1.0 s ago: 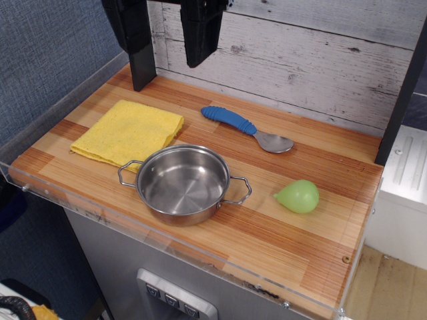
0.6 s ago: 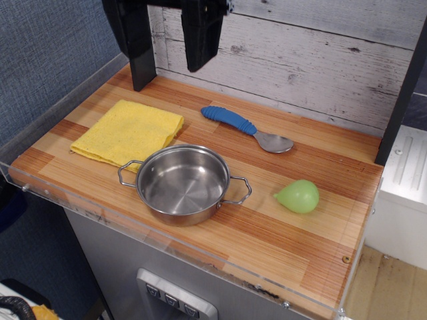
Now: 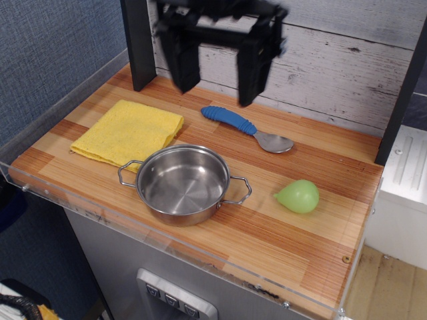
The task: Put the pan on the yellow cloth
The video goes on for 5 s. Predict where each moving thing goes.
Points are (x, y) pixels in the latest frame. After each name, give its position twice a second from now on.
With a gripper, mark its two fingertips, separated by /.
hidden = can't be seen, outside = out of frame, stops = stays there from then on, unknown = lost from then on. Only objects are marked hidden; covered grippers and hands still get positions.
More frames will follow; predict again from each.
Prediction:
silver metal pan: (183, 185) (183, 185) (183, 185) (183, 185) (183, 185) (186, 186) (191, 187) (188, 179) (191, 123) (161, 70) (117, 49)
black robot gripper: (187, 89)/(248, 103) (177, 115)/(225, 142) (193, 147)/(226, 181) (192, 180)/(227, 210) (197, 201)/(229, 234) (205, 208)/(224, 230) (213, 209)/(222, 219) (208, 194)/(217, 203) (204, 121)/(213, 129) (177, 62)/(187, 71) (133, 39)/(144, 47)

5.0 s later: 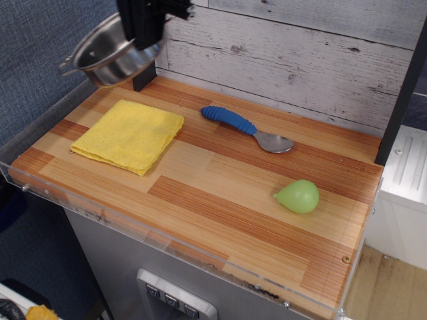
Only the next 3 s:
silver metal pan: (117, 49) (101, 79) (93, 101) (106, 108) (123, 114) (123, 117) (123, 121)
black robot gripper: (133, 39)/(144, 47) (115, 74)/(126, 81) (110, 99)/(120, 105) (125, 108)/(133, 115) (141, 117)/(149, 124) (134, 119)/(154, 133) (127, 121)/(160, 143)

